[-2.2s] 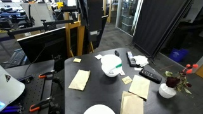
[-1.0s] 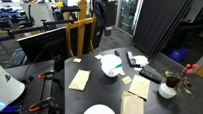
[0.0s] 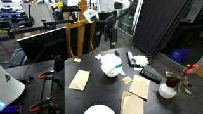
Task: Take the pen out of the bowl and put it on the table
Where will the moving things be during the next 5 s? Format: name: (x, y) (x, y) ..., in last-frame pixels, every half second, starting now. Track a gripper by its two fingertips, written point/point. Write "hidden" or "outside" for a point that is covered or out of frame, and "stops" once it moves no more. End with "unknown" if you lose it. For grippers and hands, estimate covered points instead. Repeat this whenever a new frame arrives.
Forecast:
white marker pen with green cap: (115, 68) (115, 68) (115, 68) (115, 68) (115, 68) (115, 68) (115, 68) (114, 68) (114, 68) (114, 67) (114, 59)
gripper: (113, 48)/(107, 41) (110, 51)/(104, 45) (110, 56)/(105, 49) (110, 61)/(105, 55) (113, 65)/(108, 58) (116, 68)/(111, 60) (116, 69)/(112, 62) (116, 70)/(113, 65) (114, 70)/(114, 68) (115, 69)/(114, 67) (114, 60)/(113, 58)

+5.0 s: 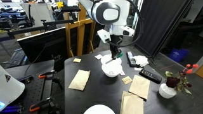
white marker pen with green cap: (114, 59) (104, 54) (95, 50) (87, 50) (85, 54) (87, 57) (88, 60) (89, 62) (89, 64) stops
gripper: (114, 60)/(113, 58) (106, 48)/(105, 46) (96, 45)/(95, 44) (86, 51)/(85, 50) (85, 55)/(84, 54) (87, 58)/(86, 57) (89, 61)/(88, 60) (89, 63)/(88, 62) (90, 64)/(88, 61) (91, 60)/(87, 55) (91, 53)/(87, 48)

